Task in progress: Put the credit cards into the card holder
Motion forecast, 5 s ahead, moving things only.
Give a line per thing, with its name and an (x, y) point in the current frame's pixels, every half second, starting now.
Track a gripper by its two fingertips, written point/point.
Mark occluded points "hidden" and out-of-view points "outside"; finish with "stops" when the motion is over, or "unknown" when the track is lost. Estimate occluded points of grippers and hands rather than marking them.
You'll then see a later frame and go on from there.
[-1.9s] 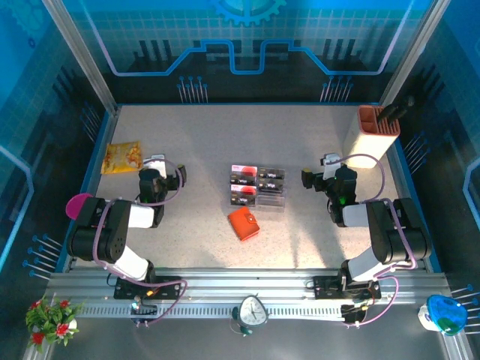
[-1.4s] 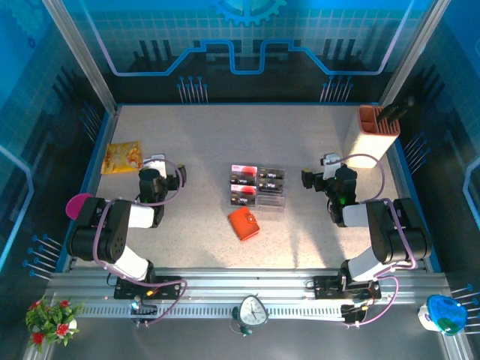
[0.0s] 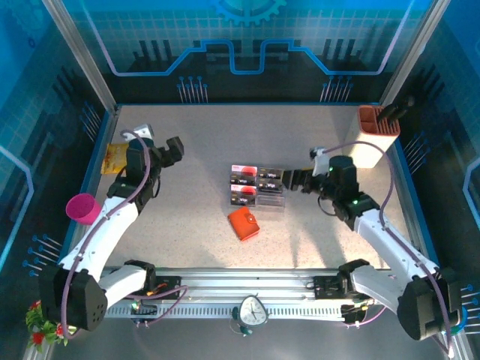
orange card holder wallet: (244, 223) (244, 223) (244, 223) (244, 223) (244, 223) (244, 223) (244, 223) (244, 223) (243, 223) (241, 219) (237, 209)
clear acrylic stand with credit cards: (258, 187) (258, 187) (258, 187) (258, 186) (257, 179) (256, 173) stops
robot's left gripper: (148, 149)/(174, 140) (159, 176)/(184, 166) (162, 178)/(188, 169) (164, 180)/(190, 171) (166, 181)/(191, 172) (168, 183)/(193, 175) (176, 192)/(200, 183) (183, 203)/(207, 193) (187, 206)/(211, 197) stops
robot's right gripper: (284, 172)/(300, 171) (257, 226)/(272, 223) (245, 214)/(260, 212) (240, 211)/(255, 209) (241, 203)/(256, 202) (240, 195)/(254, 194) (277, 202)/(290, 205) (263, 226)/(270, 229) (254, 227)/(260, 230) (253, 226)/(253, 226) (250, 222)/(251, 222)

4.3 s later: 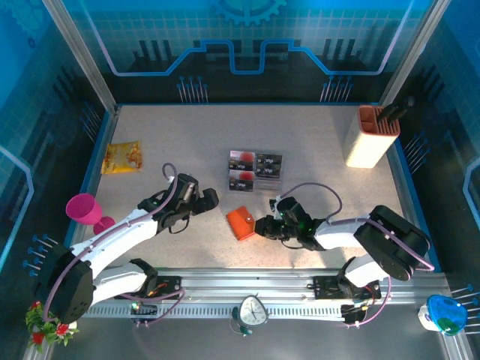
orange card holder wallet: (242, 223) (238, 213) (235, 203) (228, 190) (222, 185) (219, 187) (217, 193) (215, 202) (222, 205) (224, 205) (225, 202)
robot's left gripper: (189, 207)/(213, 198) (189, 207)/(213, 198) (189, 204)/(211, 192) (200, 194)/(214, 178) (206, 186)/(213, 173) (211, 180)/(214, 174) (214, 181)/(214, 180) (210, 194)/(211, 193) (221, 197)/(222, 196) stops
robot's right gripper: (254, 228)/(256, 228) (252, 226)/(253, 226) (247, 212)/(248, 212) (239, 192)/(239, 193) (233, 188)/(233, 188) (231, 188)/(231, 188) (237, 191)/(239, 195) (263, 199)/(274, 199) (247, 206)/(259, 202) (235, 206)/(248, 202) (227, 200)/(238, 197)

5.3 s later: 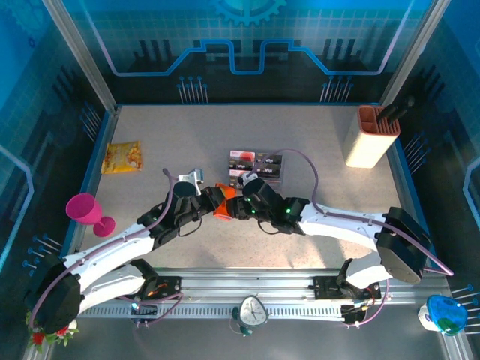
orange card holder wallet: (224, 201) (223, 201) (226, 199) (232, 193) (234, 189) (235, 188) (235, 182) (236, 179) (236, 178) (239, 182) (241, 190)
robot's left gripper: (223, 192)/(224, 192) (222, 193)/(223, 192) (223, 189)/(224, 189) (228, 184)/(229, 183) (230, 179)/(230, 178) (229, 179)/(230, 178) (229, 173)/(230, 172) (231, 170)/(231, 169) (231, 170)/(231, 169) (220, 184)/(232, 173) (217, 171)/(240, 166)
robot's right gripper: (229, 204)/(240, 201) (231, 204)/(232, 204) (263, 214)/(263, 214) (252, 203)/(265, 203) (238, 193)/(250, 193) (252, 192)/(260, 194) (246, 187)/(250, 190) (243, 183)/(245, 187) (243, 184)/(243, 184) (248, 188)/(248, 188) (249, 194)/(249, 195)

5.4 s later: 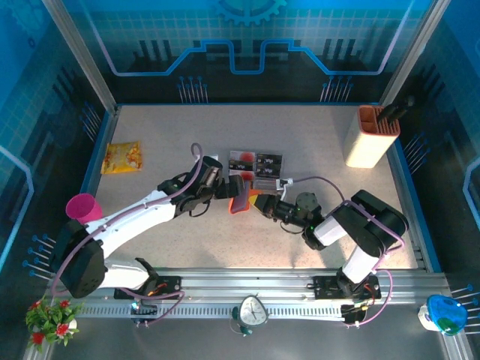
orange card holder wallet: (243, 196) (243, 205) (239, 212) stops
robot's left gripper: (213, 186)/(238, 184) (209, 200)/(235, 200) (199, 209)/(225, 211) (196, 211)/(222, 214) (202, 206)/(228, 210) (203, 205)/(229, 209) (203, 203)/(229, 208) (202, 204)/(229, 208) (197, 205)/(223, 209) (192, 210)/(218, 214) (211, 193)/(239, 193)
robot's right gripper: (250, 199)/(250, 199) (252, 205)/(252, 206) (255, 213)/(255, 213) (256, 215)/(260, 218) (263, 211)/(266, 215) (263, 208)/(267, 211) (256, 209)/(259, 209) (248, 213)/(249, 213) stops

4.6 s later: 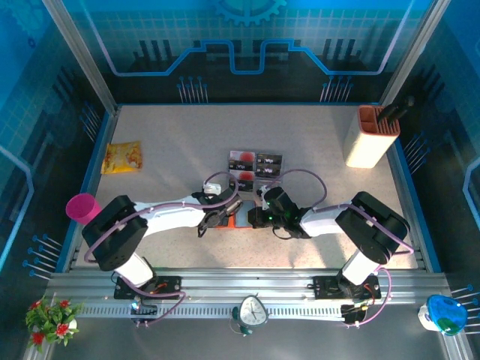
orange card holder wallet: (235, 214) (237, 214) (237, 214) (237, 214) (238, 214) (239, 214) (241, 214) (244, 214) (246, 214) (249, 214) (251, 214)
robot's left gripper: (192, 209)/(218, 213) (219, 192)/(245, 190) (226, 209)/(248, 201) (218, 214)/(240, 207) (216, 215)/(239, 209) (213, 217)/(237, 213) (213, 217)/(237, 214) (223, 197)/(247, 193) (233, 203)/(254, 198) (219, 212)/(242, 208) (216, 207)/(240, 202)
robot's right gripper: (249, 216)/(250, 216) (248, 217)/(249, 217) (249, 218)/(249, 218) (251, 220)/(252, 220) (256, 213)/(257, 213) (261, 218)/(262, 218) (254, 209)/(254, 209) (254, 209)/(254, 209) (255, 211)/(255, 211) stops

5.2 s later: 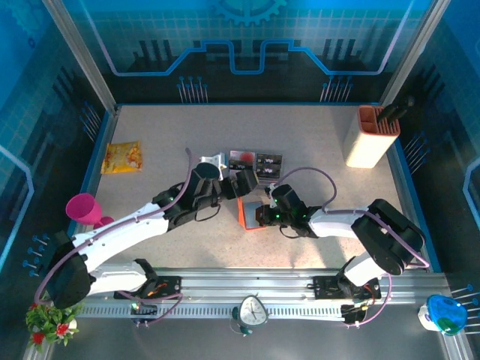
orange card holder wallet: (251, 214) (249, 214) (245, 215) (244, 216) (243, 216) stops
robot's left gripper: (234, 184)/(255, 178) (254, 197)/(271, 186) (241, 210)/(260, 201) (233, 215)/(254, 209) (229, 215)/(251, 213) (229, 213)/(249, 214) (228, 214)/(248, 214) (227, 213)/(246, 215) (227, 213)/(241, 215) stops
robot's right gripper: (257, 214)/(257, 214) (262, 216)/(262, 216) (263, 216)/(263, 216) (262, 210)/(262, 210) (266, 212)/(266, 212) (259, 205)/(260, 205) (256, 207)/(257, 207) (252, 210)/(252, 210) (251, 210)/(251, 210) (249, 207)/(255, 208) (247, 207)/(253, 208)

